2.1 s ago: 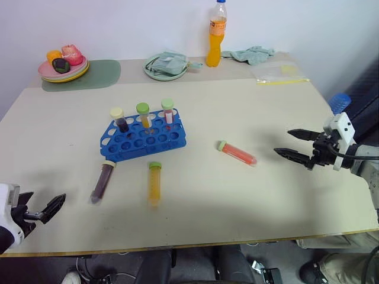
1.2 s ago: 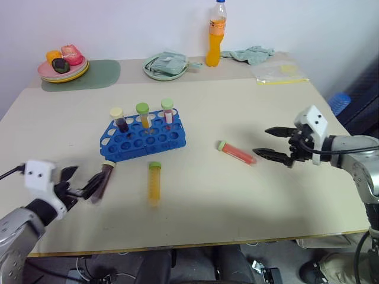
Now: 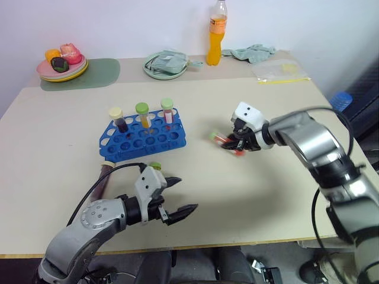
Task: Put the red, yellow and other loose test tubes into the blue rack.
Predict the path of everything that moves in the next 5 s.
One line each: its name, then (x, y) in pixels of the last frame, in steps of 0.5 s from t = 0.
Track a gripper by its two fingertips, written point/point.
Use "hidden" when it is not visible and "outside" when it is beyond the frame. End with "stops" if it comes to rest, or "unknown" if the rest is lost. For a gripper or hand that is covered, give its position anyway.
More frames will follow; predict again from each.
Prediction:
red test tube with pale green cap: (228, 144) (189, 114) (171, 116) (168, 119) (168, 120) (168, 120) (168, 120) (168, 119) (168, 119) (166, 123) (167, 128)
left gripper: (182, 179)/(198, 205) (135, 144)/(159, 153) (116, 141)/(144, 149) (124, 145)/(150, 153) (126, 146)/(152, 154) (126, 146)/(152, 154) (126, 148)/(152, 156) (128, 150)/(153, 158) (129, 150)/(154, 158) (130, 150)/(156, 157) (132, 149)/(157, 157)
right gripper: (230, 137)/(221, 146) (193, 107)/(181, 115) (175, 108)/(163, 113) (171, 112)/(159, 116) (172, 109)/(159, 115) (176, 98)/(155, 111) (178, 112)/(158, 124) (175, 116)/(157, 125) (174, 118)/(162, 124) (171, 120)/(159, 128) (177, 117)/(164, 133)

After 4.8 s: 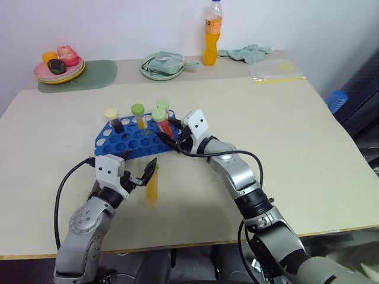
red test tube with pale green cap: (165, 127) (170, 130) (171, 131) (171, 131) (171, 131) (171, 131) (174, 131) stops
yellow test tube with green cap: (154, 184) (154, 184) (153, 185) (145, 190) (137, 191) (131, 191) (116, 132) (130, 117) (147, 125) (148, 130) (149, 134)
left gripper: (131, 150)/(157, 157) (132, 147)/(157, 156) (150, 161)/(169, 171) (142, 173)/(161, 178) (132, 179)/(150, 183) (126, 182)/(140, 185) (106, 124)/(123, 123) (120, 110)/(136, 109) (129, 110)/(147, 110) (107, 95)/(134, 96) (85, 79)/(120, 82)
right gripper: (168, 119)/(155, 131) (192, 115)/(178, 135) (200, 131)/(193, 159) (199, 139)/(193, 168) (196, 142)/(191, 171) (194, 144)/(189, 173) (198, 145)/(189, 172) stops

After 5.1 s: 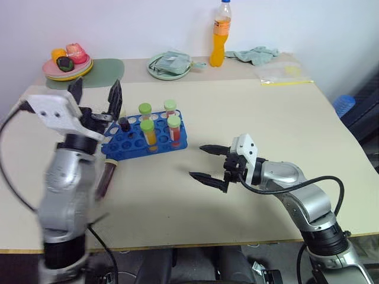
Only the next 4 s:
dark purple test tube with cream cap: (106, 180) (102, 181) (99, 182) (79, 146) (99, 107) (118, 127) (124, 129) (123, 136) (124, 138)
left gripper: (81, 76)/(118, 79) (84, 133)/(110, 136) (90, 185)/(103, 188) (72, 152)/(85, 154) (92, 112)/(107, 111) (111, 133)/(124, 133) (114, 132)/(130, 132) (97, 143)/(123, 146) (82, 157)/(113, 163)
right gripper: (199, 147)/(189, 173) (197, 149)/(188, 176) (195, 152)/(188, 180) (194, 155)/(188, 184) (191, 156)/(185, 185) (192, 154)/(185, 183) (193, 153)/(186, 182) (201, 151)/(194, 179) (217, 144)/(209, 171)

